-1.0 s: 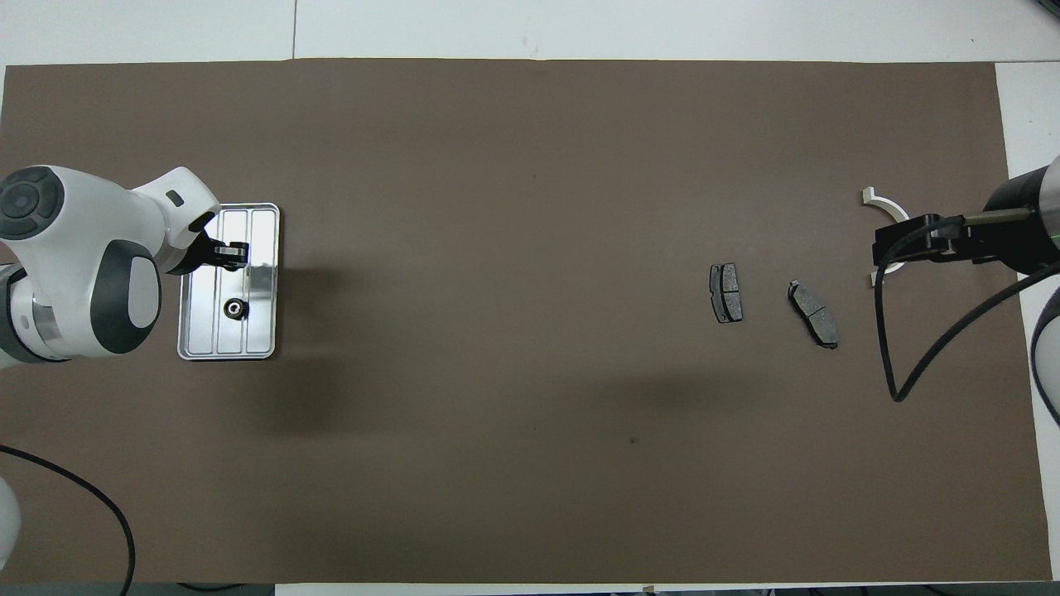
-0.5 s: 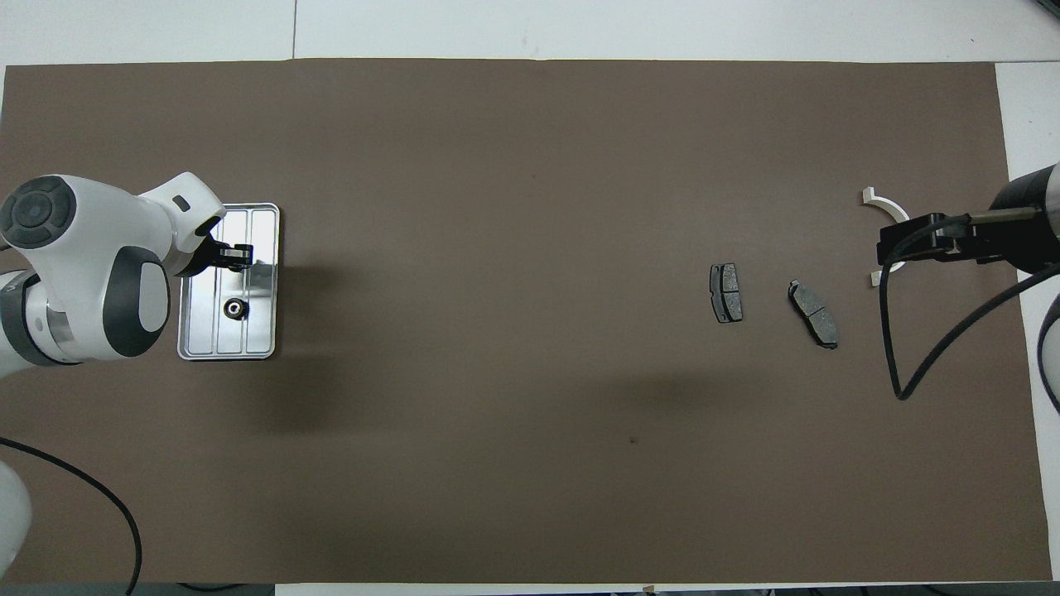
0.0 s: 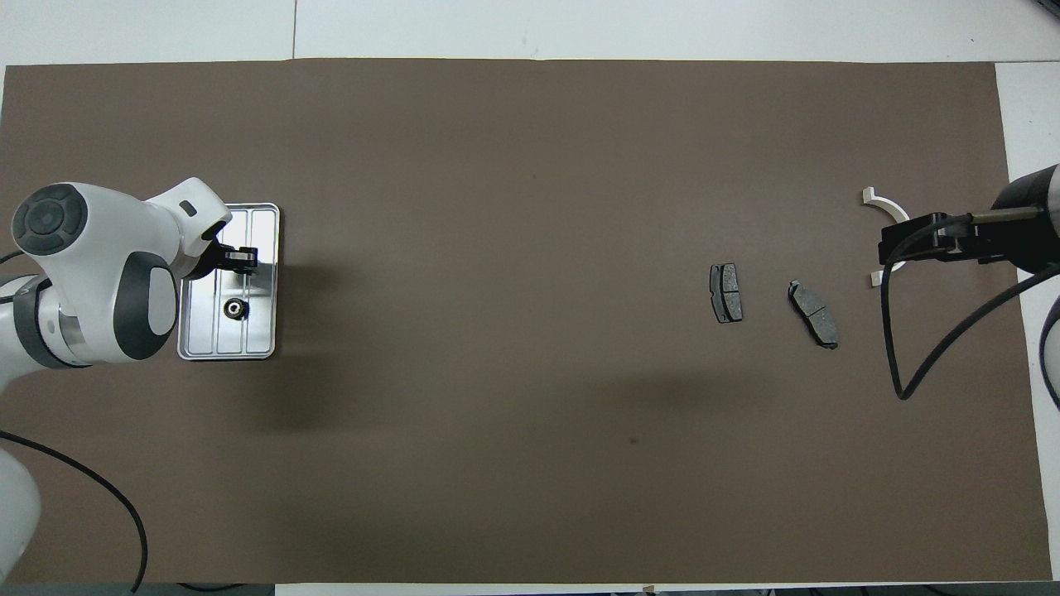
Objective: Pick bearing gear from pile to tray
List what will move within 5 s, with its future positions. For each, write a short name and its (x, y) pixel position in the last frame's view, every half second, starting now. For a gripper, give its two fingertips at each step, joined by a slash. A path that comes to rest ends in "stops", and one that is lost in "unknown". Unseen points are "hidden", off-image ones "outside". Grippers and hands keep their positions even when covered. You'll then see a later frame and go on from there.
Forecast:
robot's left gripper: (246, 261)/(231, 260) (246, 261)/(232, 260) (251, 258)/(227, 257) (239, 242)/(214, 241) (220, 235)/(170, 234) (165, 268)/(87, 274) (121, 277)/(34, 286) (106, 284)/(17, 294) (112, 289)/(22, 298) stops

